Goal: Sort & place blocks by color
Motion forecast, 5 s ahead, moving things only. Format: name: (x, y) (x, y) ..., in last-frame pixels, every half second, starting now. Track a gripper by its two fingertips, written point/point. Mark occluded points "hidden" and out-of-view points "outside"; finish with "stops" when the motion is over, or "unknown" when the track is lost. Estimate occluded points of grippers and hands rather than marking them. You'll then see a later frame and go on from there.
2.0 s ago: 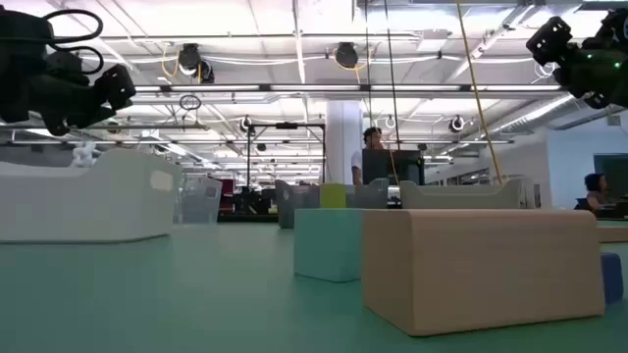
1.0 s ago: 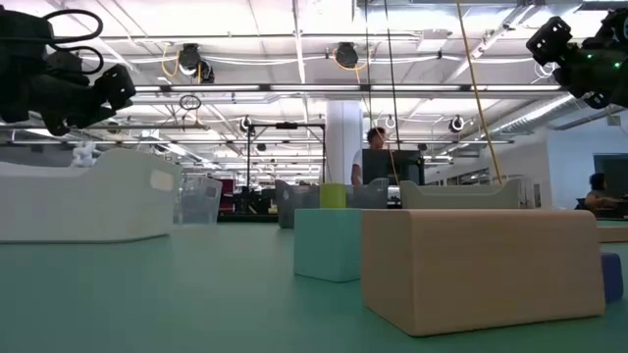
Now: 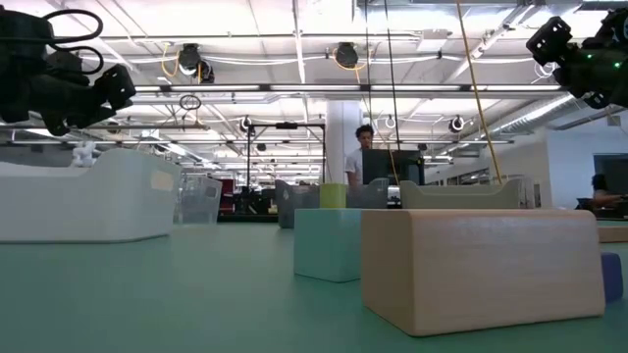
robot's right gripper: (535, 61)/(554, 77) (535, 62)/(555, 77) (536, 64)/(557, 78) (536, 64)/(557, 78) (536, 62)/(557, 76) (519, 60)/(527, 82) (492, 53)/(497, 77) (463, 39)/(465, 63) (439, 35)/(435, 64) (436, 6)/(427, 45) (439, 65)/(445, 101)

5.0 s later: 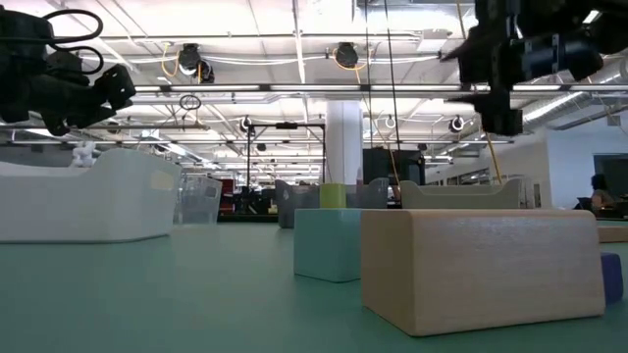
lime green block: hidden hidden hidden hidden hidden (522, 197) (441, 102) (415, 66) (424, 71) (433, 76) (447, 132)
robot's left gripper: (118, 112)/(134, 104) (118, 112)/(134, 104) (118, 112)/(134, 104) (118, 112)/(134, 104) (119, 112)/(134, 104) (118, 113)/(134, 104) (118, 113)/(134, 104) (118, 113)/(134, 104) (118, 113)/(134, 104) (136, 112)/(146, 98) (164, 89)/(162, 66)
robot's right gripper: (439, 65)/(445, 101) (425, 59)/(427, 92) (482, 143)/(491, 160) (516, 193)/(535, 198) (521, 229)/(534, 227) (517, 215)/(518, 215) (409, 98)/(410, 100) (395, 15)/(395, 17) outside (421, 58)/(423, 58) (439, 132)/(441, 132)

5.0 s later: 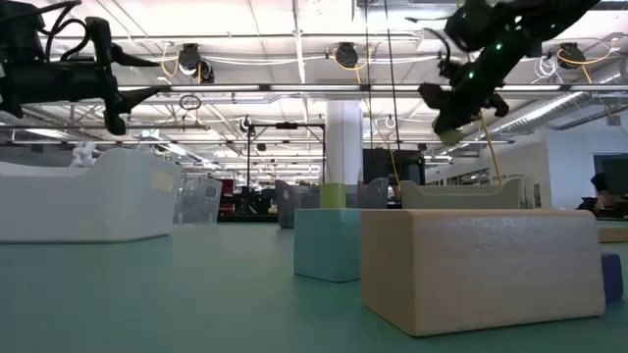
lime green block: (447, 132) (458, 178) hidden hidden hidden hidden hidden hidden hidden hidden hidden
lime green block: (333, 208) (333, 208) (333, 208) (333, 208) (333, 208) (333, 208) (333, 208) (333, 208) (330, 198) (334, 139) (354, 24)
robot's left gripper: (164, 89)/(162, 66) (174, 90)/(170, 65) (175, 76)/(169, 51) (173, 25)/outside (220, 49)/(218, 22) (258, 72)/(257, 47) (258, 69)/(256, 40) (241, 67)/(234, 34) (239, 55)/(231, 18) (269, 29)/outside (267, 53)/(275, 29)
robot's right gripper: (439, 132)/(441, 132) (447, 177)/(450, 177) (439, 179)/(449, 181) (430, 166)/(445, 171) (382, 106)/(389, 119) (365, 112)/(370, 126) (334, 143)/(333, 158) (318, 197)/(322, 204) (317, 212)/(322, 215) (311, 131)/(316, 138) (348, 14)/(351, 22)

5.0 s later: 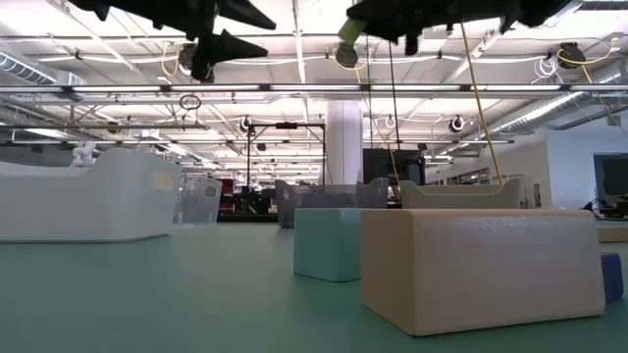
lime green block: (354, 24) (380, 46) (430, 111) (474, 171) hidden hidden hidden hidden hidden hidden hidden
robot's left gripper: (267, 53)/(275, 29) (266, 55)/(275, 33) (265, 58)/(274, 37) (265, 58)/(274, 37) (265, 58)/(274, 37) (270, 56)/(277, 32) (273, 2)/outside outside outside outside outside
robot's right gripper: (348, 14)/(351, 22) (368, 24)/(374, 30) (429, 118)/(438, 118) (469, 179)/(482, 180) (453, 179)/(471, 182) (445, 180)/(469, 185) (432, 176)/(453, 183) (422, 169)/(441, 178) stops

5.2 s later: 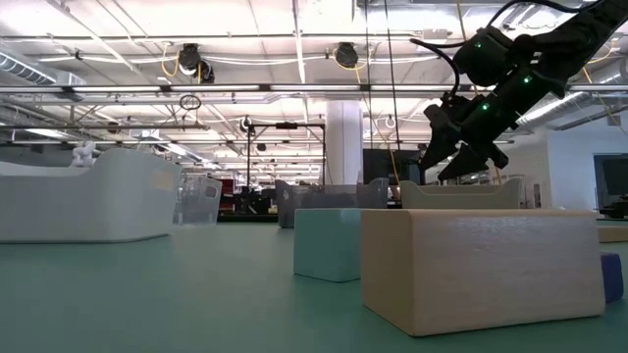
teal block: hidden hidden (94, 156) (307, 36) (306, 36) (295, 58) (256, 147) hidden hidden hidden hidden
robot's left gripper: outside outside (100, 171)/(120, 150) (309, 44)/(312, 25) (314, 25)/(315, 14) (304, 64)/(305, 54) (244, 162)/(252, 157) (206, 150)/(217, 146) (145, 179)/(158, 179) (143, 180)/(171, 179) (212, 136)/(228, 121)
robot's right gripper: (421, 169)/(440, 177) (422, 169)/(440, 176) (421, 169)/(440, 177) (421, 168)/(440, 177) (421, 168)/(440, 178) (408, 149)/(426, 162) (397, 126)/(414, 143) (403, 139)/(421, 153) stops

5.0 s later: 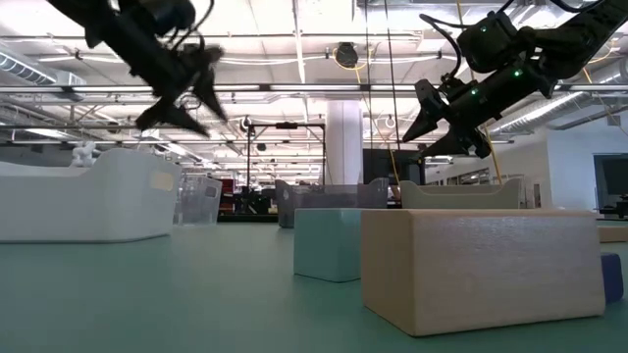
dark blue block: hidden hidden hidden hidden hidden hidden (105, 84) (357, 31) (360, 0) (352, 21) (320, 135)
robot's left gripper: (212, 136)/(228, 121) (202, 88)/(213, 56) outside outside outside outside (177, 96)/(198, 72) (348, 25)/(353, 9) outside (344, 9)/outside (319, 121)/(324, 119)
robot's right gripper: (405, 140)/(423, 153) (407, 146)/(425, 158) (417, 161)/(437, 172) (423, 169)/(442, 177) (422, 169)/(440, 178) (422, 170)/(438, 177) (416, 164)/(433, 172) (400, 139)/(415, 153) (399, 137)/(416, 154) (399, 137)/(416, 154) (401, 128)/(419, 144)

